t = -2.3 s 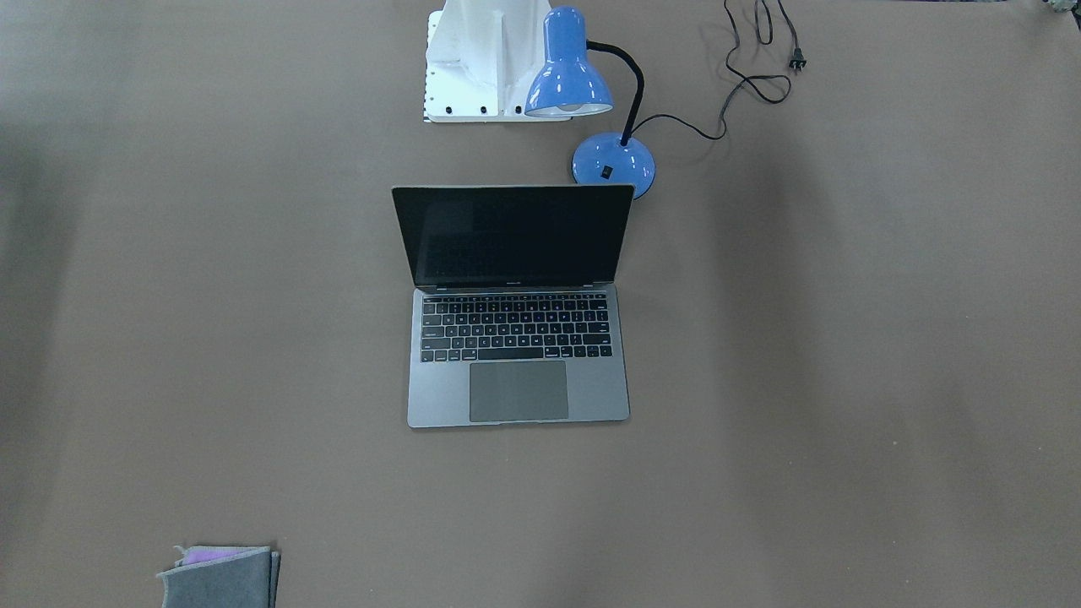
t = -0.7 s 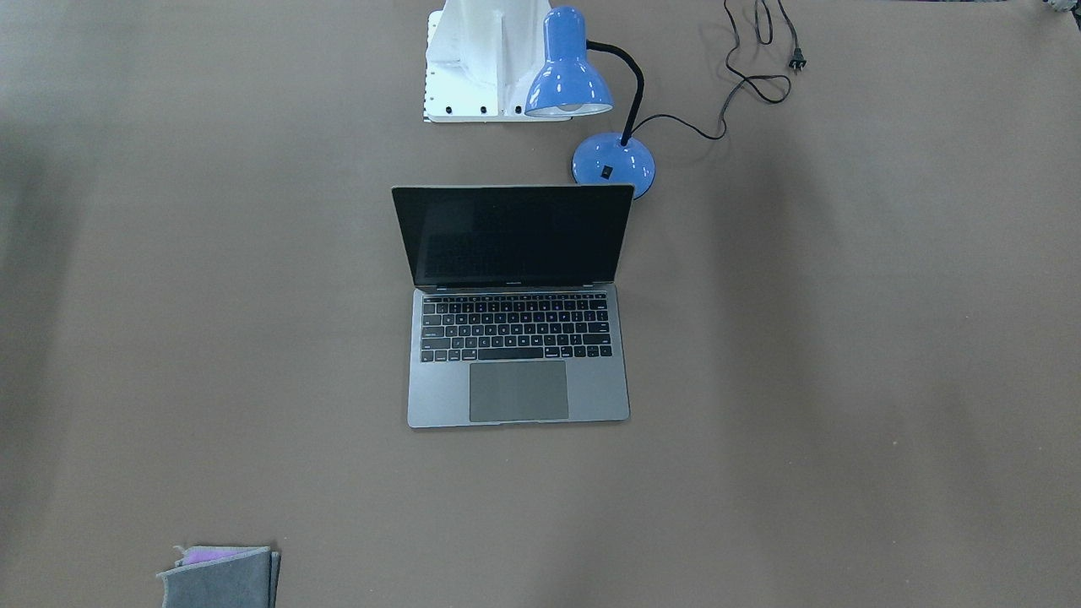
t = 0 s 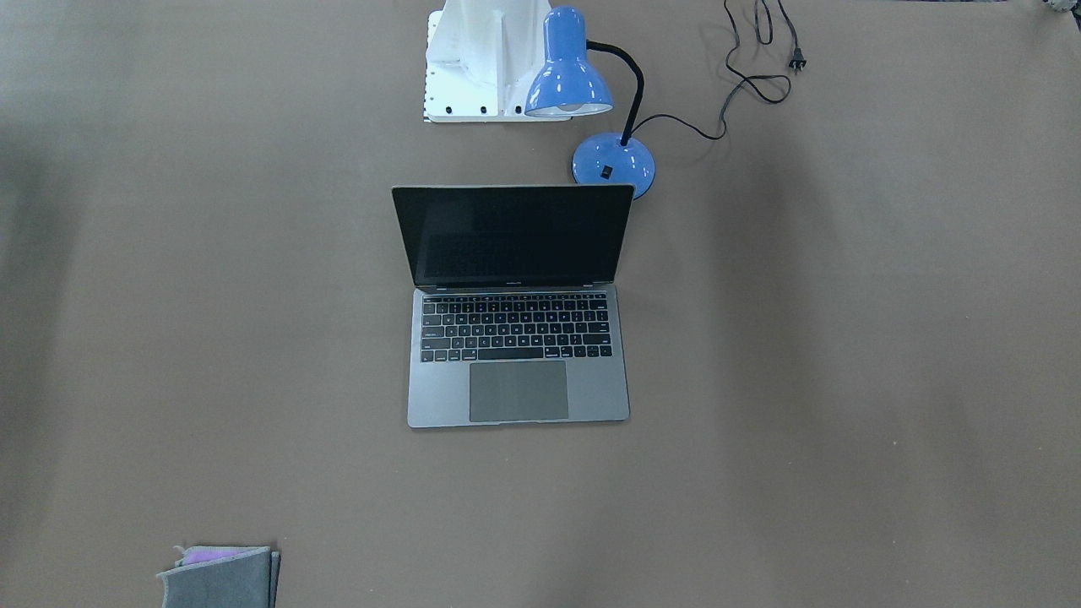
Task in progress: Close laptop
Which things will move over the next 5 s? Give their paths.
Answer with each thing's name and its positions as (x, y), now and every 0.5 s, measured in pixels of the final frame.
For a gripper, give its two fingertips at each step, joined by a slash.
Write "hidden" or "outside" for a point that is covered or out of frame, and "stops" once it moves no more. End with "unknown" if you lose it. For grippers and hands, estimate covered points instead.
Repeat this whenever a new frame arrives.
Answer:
robot's left gripper: outside outside outside (941, 277)/(880, 273) (819, 265)/(763, 263) (736, 256)/(689, 249) (708, 249)/(685, 244) (667, 212)/(667, 212) (630, 182)/(630, 182) (585, 178)/(585, 178) (583, 201)/(583, 201)
robot's right gripper: outside outside outside (61, 325)/outside (274, 237)/(216, 262) (355, 195)/(302, 220) (356, 191)/(330, 206) (356, 187)/(356, 187) (387, 176)/(387, 176) (423, 185)/(423, 185) (438, 214)/(438, 214)

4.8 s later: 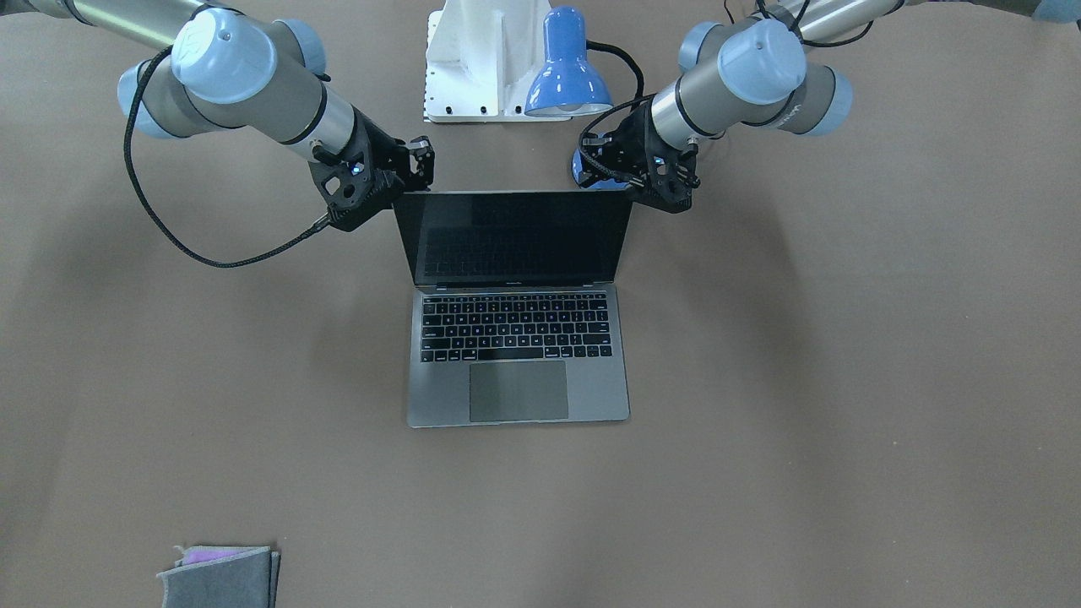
silver laptop: (515, 307) (515, 325) (516, 346) stops
robot's left gripper: (579, 184)/(579, 184) (590, 242)/(590, 242) (601, 304)/(601, 304) (603, 353)/(603, 353) (604, 380)/(604, 380) (604, 381)/(604, 381) (603, 386)/(603, 386) (598, 387)/(598, 387) (615, 382)/(600, 384) (845, 380)/(786, 384) outside/(1016, 336)
robot's right gripper: (436, 204)/(436, 204) (443, 231)/(443, 231) (453, 278)/(453, 278) (472, 347)/(472, 347) (478, 393)/(478, 393) (475, 398)/(475, 398) (487, 401)/(487, 401) (473, 414)/(473, 414) (400, 419)/(384, 423) (147, 429)/(71, 452) outside

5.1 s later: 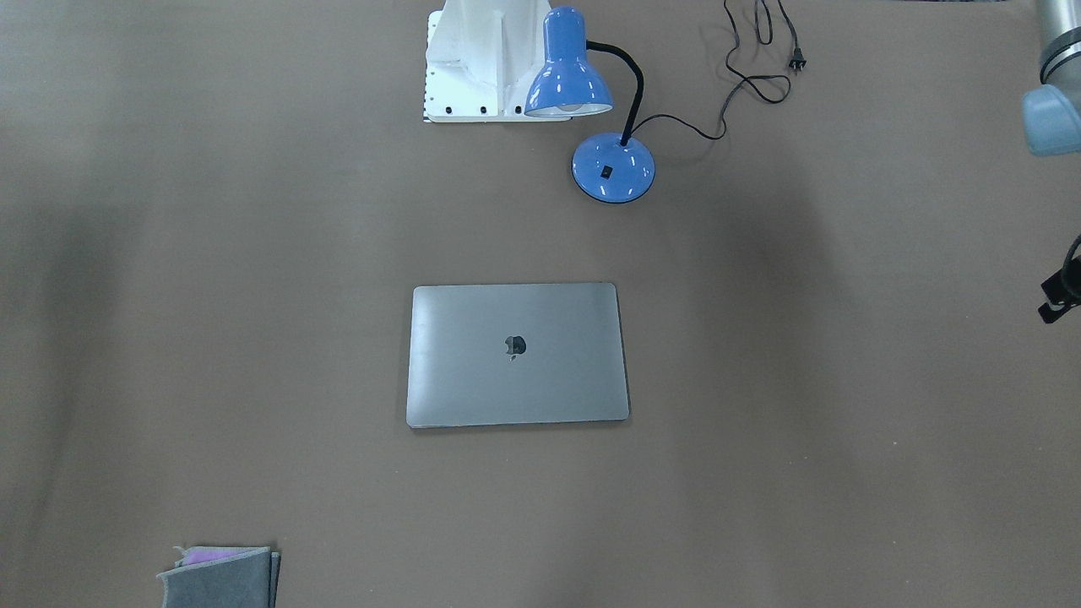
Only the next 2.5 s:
robot's left gripper: outside/(1041, 321) outside outside outside stops

